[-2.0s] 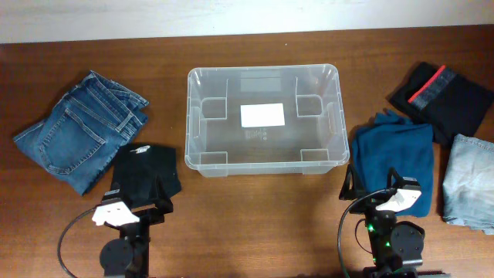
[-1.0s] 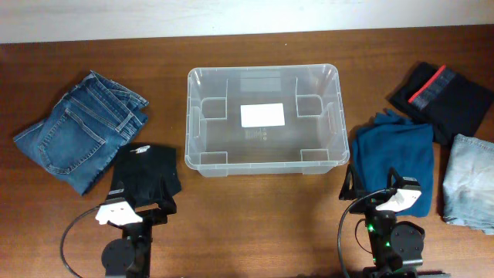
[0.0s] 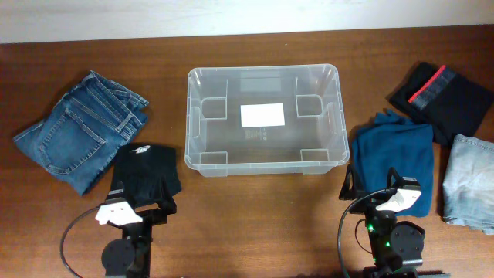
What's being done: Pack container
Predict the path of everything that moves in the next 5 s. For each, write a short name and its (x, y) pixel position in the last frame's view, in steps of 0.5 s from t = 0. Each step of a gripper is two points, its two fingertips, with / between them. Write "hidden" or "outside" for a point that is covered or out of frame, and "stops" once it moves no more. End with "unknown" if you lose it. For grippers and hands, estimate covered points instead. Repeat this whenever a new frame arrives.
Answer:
left gripper: (120, 181)/(161, 178) (123, 179)/(165, 177) (116, 166)/(164, 167) (73, 129)/(124, 139) (82, 110)/(108, 141) (64, 104)/(87, 128) (55, 116)/(77, 137) (45, 128)/(67, 146) (49, 145)/(70, 156) (53, 161)/(73, 166) (54, 164)/(73, 166)

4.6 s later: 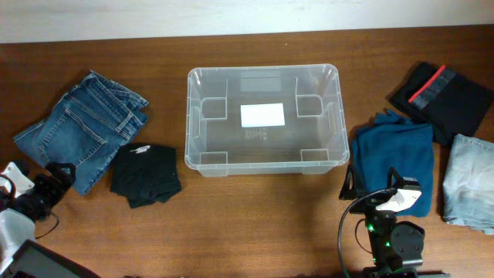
left gripper: (54, 164)/(73, 168) (53, 163)/(73, 166) (53, 162)/(72, 163) (52, 160)/(72, 158) (53, 157)/(72, 155) (54, 154)/(73, 152) (54, 151)/(73, 148) (55, 155)/(71, 155) (55, 151)/(74, 149) (65, 168)/(83, 175) (89, 154)/(108, 169)

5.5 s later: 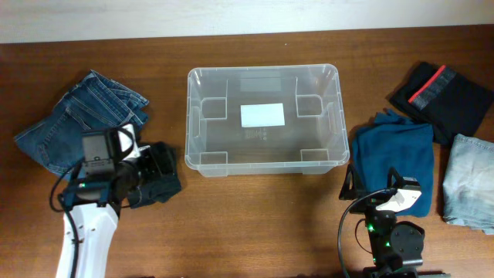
right gripper: (350, 164)/(392, 168) (350, 164)/(392, 168) (351, 164)/(394, 166) (363, 161)/(410, 160) (388, 159)/(435, 152) (385, 165)/(389, 134) (410, 158)/(416, 131) (435, 151)/(443, 127) (454, 173)/(463, 155) (480, 215)/(483, 204) (479, 212)/(477, 200)

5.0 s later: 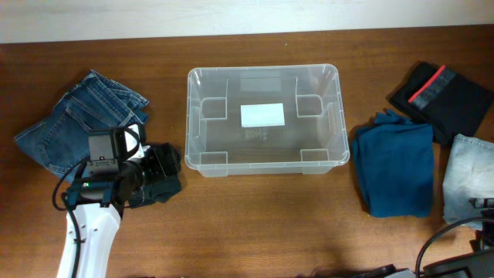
light blue folded jeans: (474, 184) (474, 184) (474, 184) (475, 181) (474, 176) (473, 171) (475, 171) (478, 175) (471, 176) (456, 177) (444, 176)
right gripper: (479, 212)/(477, 200) (479, 213)/(476, 202) (479, 212)/(476, 200) (480, 206)/(479, 197) (478, 204)/(479, 196) (475, 204)/(475, 197) (480, 201)/(481, 195) (489, 185)/(490, 177) (491, 175)/(492, 167) (460, 168)/(462, 161) (426, 162)/(429, 156)

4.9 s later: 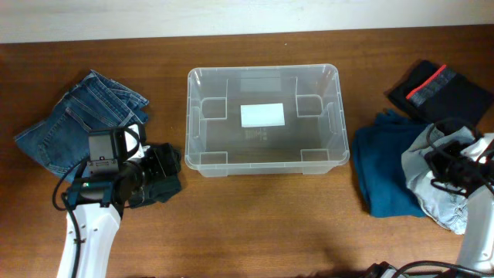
light blue folded jeans: (445, 176) (440, 177) (437, 179) (434, 180) (434, 178) (434, 178) (431, 181) (430, 183) (430, 185) stops
right gripper: (428, 161)/(431, 154) (421, 170)/(425, 164) (422, 178)/(425, 170) (419, 183)/(422, 176) (423, 184)/(428, 177) (426, 181)/(431, 174) (422, 184)/(426, 177) (422, 191)/(425, 184) (420, 195)/(423, 186) (418, 198)/(420, 186) (453, 208)/(451, 195)

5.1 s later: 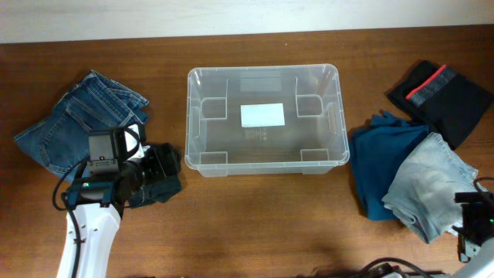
light blue folded jeans: (431, 188) (432, 188) (433, 188) (433, 188) (433, 188) (434, 187) (435, 187) (444, 168) (412, 99) (357, 92) (296, 100)
right gripper: (460, 210)/(457, 197) (450, 217)/(447, 202) (441, 216)/(438, 201) (438, 211)/(434, 196) (437, 205)/(436, 196) (439, 205)/(439, 198) (440, 207)/(442, 200) (452, 183)/(457, 173) (416, 124)/(416, 111) (359, 114)/(358, 101) (296, 116)/(296, 104)

